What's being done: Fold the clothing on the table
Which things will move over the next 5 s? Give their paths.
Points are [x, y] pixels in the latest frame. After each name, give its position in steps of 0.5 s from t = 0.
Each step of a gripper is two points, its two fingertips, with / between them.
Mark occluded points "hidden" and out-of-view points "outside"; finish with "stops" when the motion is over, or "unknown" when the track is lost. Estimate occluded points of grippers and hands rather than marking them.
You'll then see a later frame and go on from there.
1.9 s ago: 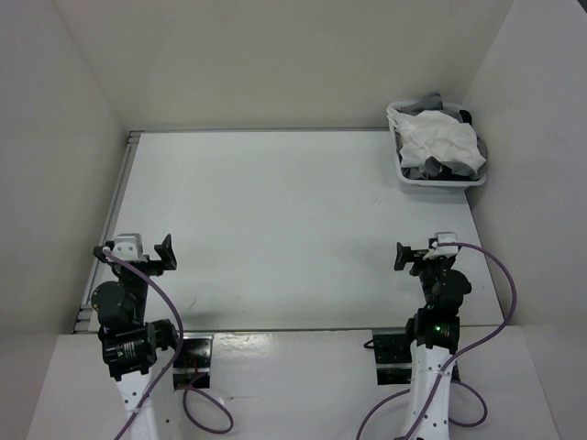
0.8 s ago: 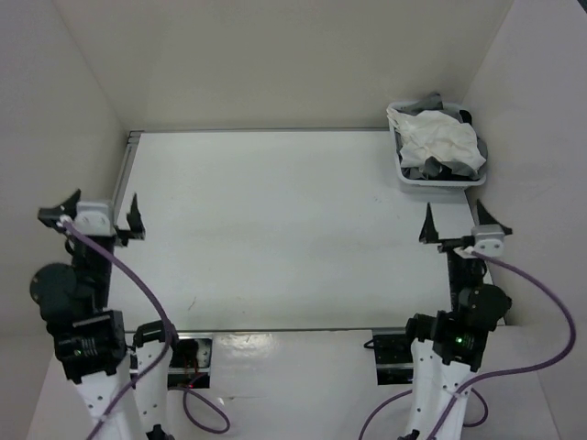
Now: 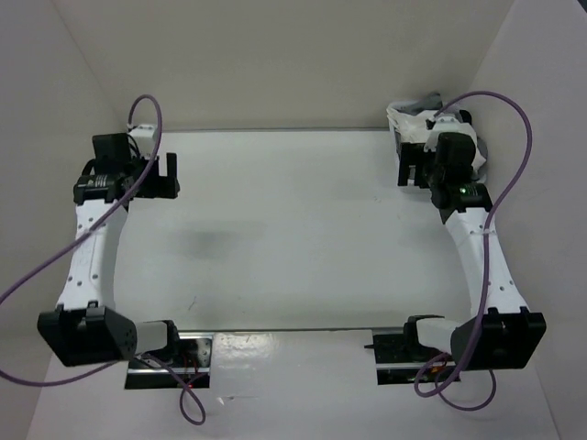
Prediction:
white pleated skirt: [437, 139] [437, 139] [437, 139] [437, 139] [437, 139] [434, 136] [406, 135] [359, 183] [321, 257] [307, 283] [307, 283]
robot's left gripper: [145, 185]/[178, 187] [150, 193]/[182, 197] [150, 191]/[183, 196] [151, 192]/[184, 197] [152, 193]/[184, 198] [153, 192]/[185, 198] [154, 193]/[186, 199] [154, 194]/[186, 199] [157, 195]/[188, 201] [161, 195]/[191, 202] [212, 202]/[232, 216]
robot's right gripper: [404, 170]/[439, 169] [403, 153]/[433, 154] [413, 125]/[442, 127] [420, 145]/[442, 146] [432, 144]/[432, 144] [437, 107]/[437, 107] [364, 82]/[364, 82] [324, 159]/[324, 158] [313, 292]/[312, 261] [325, 242]/[339, 218] [318, 223]/[334, 200]

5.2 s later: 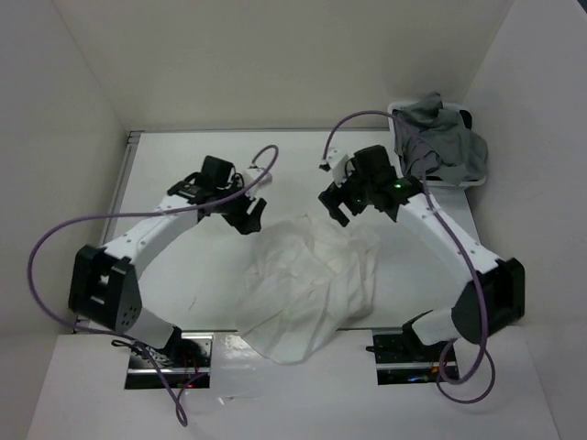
white pleated skirt: [307, 283] [307, 283] [307, 283] [307, 283] [307, 283] [307, 283] [307, 283] [307, 283] [304, 278] [294, 261] [288, 257]
robot's left gripper: [245, 213]/[259, 228] [281, 198]/[287, 211] [297, 211]/[300, 222] [300, 218]/[303, 227] [300, 214]/[304, 224] [296, 208]/[303, 221] [301, 215]/[307, 229] [303, 224]/[303, 224] [296, 204]/[296, 204] [288, 181]/[288, 181] [277, 180]/[277, 180]
robot's right gripper: [332, 215]/[351, 192] [378, 210]/[407, 194] [376, 212]/[405, 196] [376, 213]/[404, 196] [376, 213]/[405, 196] [376, 213]/[404, 195] [375, 214]/[403, 196] [375, 215]/[403, 197] [375, 215]/[404, 197] [373, 216]/[401, 198] [359, 211]/[384, 199]

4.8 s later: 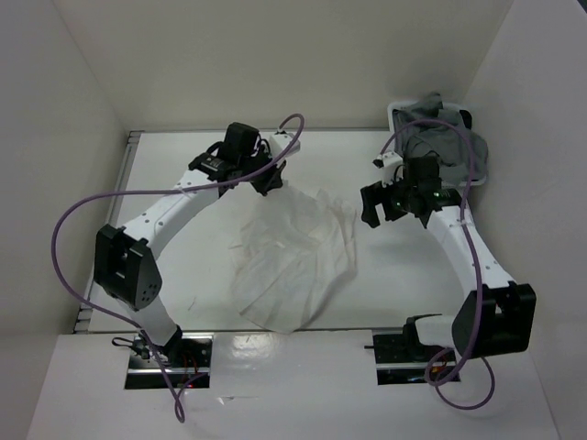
white pleated skirt: [292, 258] [282, 255] [276, 254] [276, 254] [276, 254] [279, 249] [282, 244] [285, 240] [289, 218] [296, 214] [295, 210]
robot's left gripper: [281, 184]/[281, 184] [274, 182]/[274, 182] [273, 183]/[273, 183] [271, 183]/[271, 183] [271, 184]/[271, 184] [272, 184]/[272, 184] [269, 186]/[269, 186] [251, 178]/[251, 178] [230, 165]/[230, 165] [228, 166]/[228, 166] [222, 169]/[222, 169]
robot's right gripper: [363, 217]/[388, 205] [334, 209]/[356, 195] [315, 214]/[334, 199] [305, 211]/[321, 197] [308, 210]/[320, 200] [305, 213]/[313, 204] [310, 207]/[310, 207] [327, 177]/[327, 177] [352, 152]/[352, 152] [356, 156]/[356, 156] [356, 159]/[356, 159]

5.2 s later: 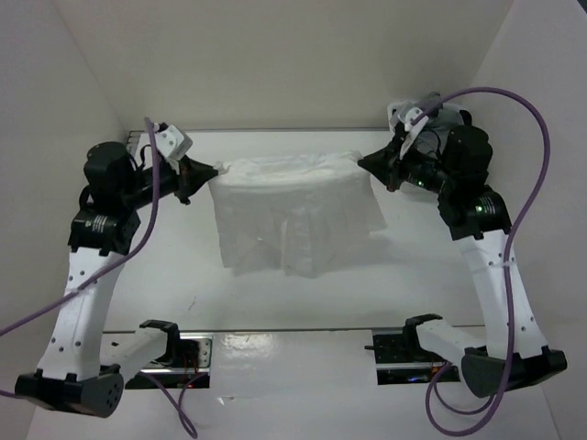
white pleated skirt: [293, 209] [284, 247] [291, 277] [288, 270] [294, 258] stops
robot's left gripper: [216, 169]/[216, 169] [198, 208]/[198, 208] [220, 220]/[220, 220] [217, 195]/[224, 199] [210, 185]/[221, 189] [173, 152]/[197, 160] [178, 187]/[200, 192] stops
robot's right gripper: [361, 159]/[361, 159] [365, 195]/[365, 195] [340, 211]/[340, 211] [332, 205]/[332, 205] [337, 180]/[348, 175] [286, 184]/[302, 170] [289, 199]/[302, 187] [289, 202]/[299, 193] [296, 203]/[304, 196] [300, 205]/[301, 204] [300, 188]/[312, 180]

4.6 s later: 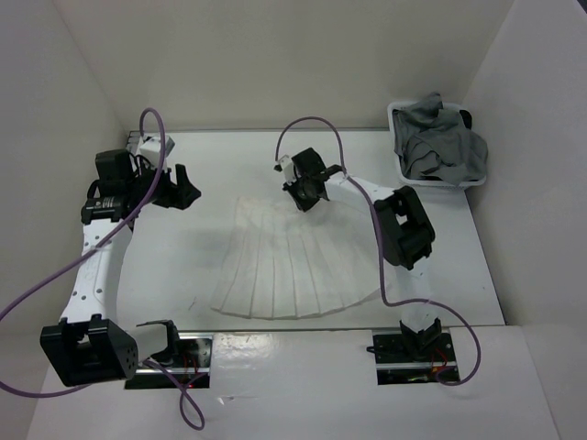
robot's left gripper: [178, 186]/[200, 192] [179, 187]/[201, 193] [179, 187]/[201, 193] [180, 188]/[202, 194] [180, 188]/[202, 195] [180, 189]/[202, 195] [180, 188]/[203, 196] [177, 189]/[203, 196] [173, 189]/[200, 196] [172, 189]/[199, 195] [189, 186]/[214, 194]
robot's right gripper: [299, 207]/[300, 207] [302, 192]/[319, 182] [279, 212]/[294, 198] [286, 213]/[300, 200] [289, 222]/[302, 209] [302, 211]/[317, 200] [293, 216]/[308, 204] [293, 220]/[308, 207] [282, 222]/[296, 208] [271, 221]/[285, 207] [289, 181]/[308, 164]

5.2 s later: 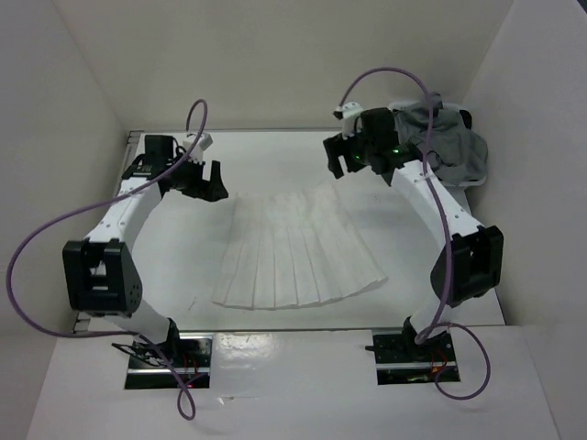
robot's left gripper: [205, 188]/[227, 194] [215, 190]/[236, 194] [229, 191]/[245, 194] [235, 193]/[244, 196] [235, 196]/[244, 198] [239, 196]/[241, 197] stops
robot's right gripper: [328, 168]/[352, 155] [338, 194]/[359, 184] [336, 194]/[350, 187] [336, 194]/[351, 186] [336, 194]/[351, 186] [335, 198]/[349, 191] [330, 185]/[344, 178] [327, 185]/[340, 179] [324, 188]/[336, 182] [320, 189]/[328, 184] [324, 187]/[324, 187]

